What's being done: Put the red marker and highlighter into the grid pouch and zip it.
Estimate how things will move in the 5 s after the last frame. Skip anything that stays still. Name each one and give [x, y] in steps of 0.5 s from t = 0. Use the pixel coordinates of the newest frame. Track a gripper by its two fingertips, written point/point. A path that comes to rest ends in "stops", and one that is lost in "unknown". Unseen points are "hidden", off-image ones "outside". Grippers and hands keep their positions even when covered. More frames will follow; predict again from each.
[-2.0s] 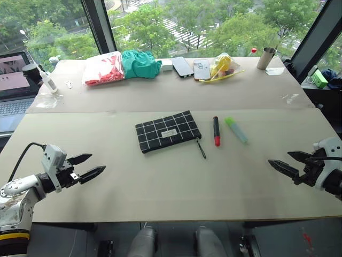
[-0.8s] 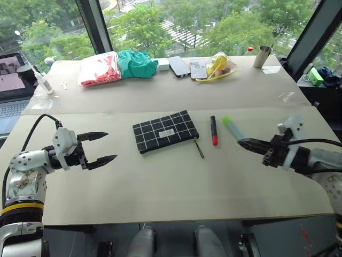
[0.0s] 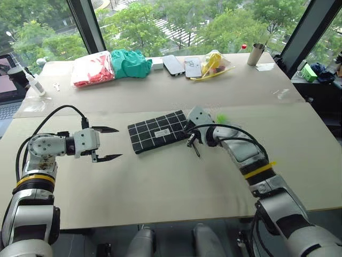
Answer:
black grid pouch: [160, 132] [161, 132] [162, 132] [164, 132] [172, 141] [170, 135] [175, 142] [177, 139] [177, 140] [173, 135] [168, 130]
left gripper: [119, 131]/[122, 154] [128, 132]/[130, 153] [139, 134]/[139, 150] [145, 141]/[144, 145] [149, 149]/[149, 153] [146, 145]/[147, 148] [151, 153]/[151, 156] [153, 149]/[153, 153] [153, 150]/[154, 154] [152, 151]/[153, 155] [151, 153]/[152, 157]
right gripper: [184, 130]/[182, 133] [183, 129]/[181, 132] [185, 129]/[183, 133] [188, 129]/[185, 133] [196, 112]/[188, 117] [237, 141]/[222, 147] [215, 147]/[199, 153] [208, 148]/[193, 154] [203, 146]/[199, 148] [184, 145]/[182, 148] [162, 145]/[160, 148]

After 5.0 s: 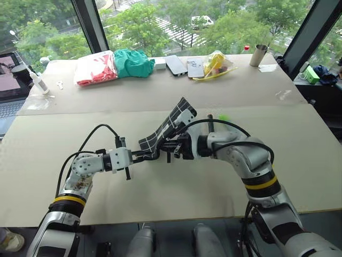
black grid pouch: [168, 130] [172, 139] [172, 138] [160, 134] [168, 135] [170, 137] [168, 138] [168, 139] [169, 141] stops
green highlighter: [230, 127] [230, 127] [232, 127] [230, 127] [231, 126] [229, 127] [224, 131] [217, 146] [210, 152] [208, 148] [203, 145]
left gripper: [151, 153]/[152, 157] [150, 154]/[151, 157] [151, 153]/[152, 156] [137, 148]/[139, 152] [142, 147]/[144, 150] [143, 148]/[145, 151] [142, 151]/[143, 155] [142, 154]/[144, 157] [144, 156]/[145, 159] [145, 157]/[146, 161] [145, 158]/[146, 162]
right gripper: [162, 145]/[160, 148] [168, 157]/[166, 159] [176, 152]/[168, 166] [236, 112]/[231, 114] [235, 120]/[229, 130] [238, 127]/[226, 132] [232, 132]/[225, 137] [223, 141]/[220, 152] [214, 146]/[213, 157] [215, 142]/[213, 154] [209, 139]/[207, 150]

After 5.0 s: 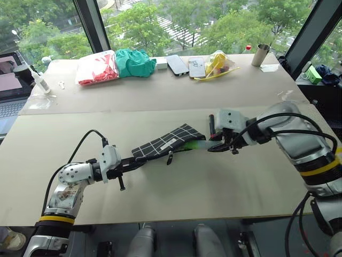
red and black marker: [213, 130] [213, 130] [213, 130] [213, 130] [213, 130] [212, 130] [226, 119] [222, 128] [207, 144] [202, 149] [202, 143]
green highlighter: [203, 145] [174, 147] [174, 145] [177, 144] [180, 143] [178, 143] [178, 143] [179, 142] [180, 140] [180, 140] hidden
right gripper: [209, 139]/[207, 150] [181, 141]/[179, 152] [189, 132]/[185, 144] [205, 123]/[197, 137] [215, 120]/[207, 134] [212, 131]/[205, 135] [233, 120]/[228, 125] [229, 127]/[226, 134] [214, 140]/[212, 148] [209, 145]/[208, 154] [209, 140]/[208, 148]

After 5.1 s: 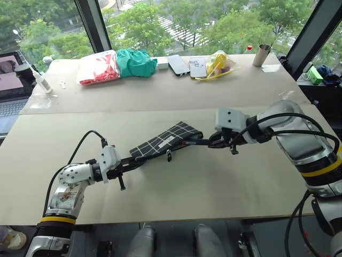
black grid pouch: [167, 141] [163, 141] [156, 136] [160, 136] [155, 130] [163, 137] [168, 140] stops
red and black marker: [202, 142] [185, 145] hidden hidden hidden hidden hidden hidden hidden hidden hidden
left gripper: [145, 158]/[146, 162] [145, 158]/[146, 162] [146, 158]/[147, 161] [148, 157]/[149, 161] [148, 159]/[149, 163] [149, 159]/[150, 163] [150, 158]/[152, 162] [151, 158]/[152, 162] [152, 158]/[153, 162] stops
right gripper: [209, 139]/[208, 147] [178, 140]/[176, 146] [161, 139]/[161, 145] [165, 137]/[166, 144] [160, 138]/[159, 143] [166, 142]/[167, 148] [172, 142]/[173, 150] [172, 139]/[175, 149] [173, 138]/[176, 149] [173, 138]/[176, 148] [171, 136]/[175, 148]

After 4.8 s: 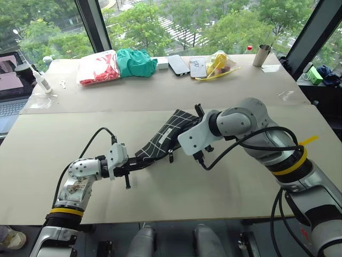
black grid pouch: [168, 137] [168, 140] [178, 135] [179, 140] [176, 141] [172, 137] [175, 141] [178, 141] [178, 140] [181, 142] [181, 143]
left gripper: [153, 158]/[154, 162] [154, 155]/[156, 159] [155, 147]/[156, 152] [157, 149]/[158, 154] [156, 155]/[157, 159] stops
right gripper: [172, 134]/[176, 148] [170, 138]/[174, 148] [214, 107]/[212, 137] [182, 149]/[171, 164] [171, 149]/[158, 163] [166, 147]/[161, 153] [167, 152]/[161, 160] [164, 156]/[156, 164] [167, 156]/[162, 160] [200, 151]/[197, 154] [222, 147]/[220, 153]

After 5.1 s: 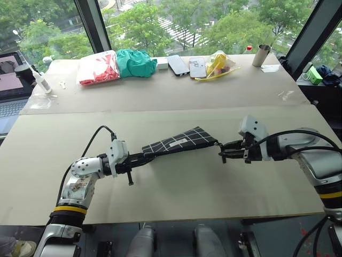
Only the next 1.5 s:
black grid pouch: [181, 143] [181, 150] [185, 159] [186, 164]
left gripper: [155, 154]/[156, 157] [151, 154]/[152, 158] [149, 155]/[148, 164] [137, 156]/[136, 179]
right gripper: [221, 147]/[219, 154] [252, 150]/[247, 162] [258, 151]/[253, 165] [244, 140]/[239, 154]

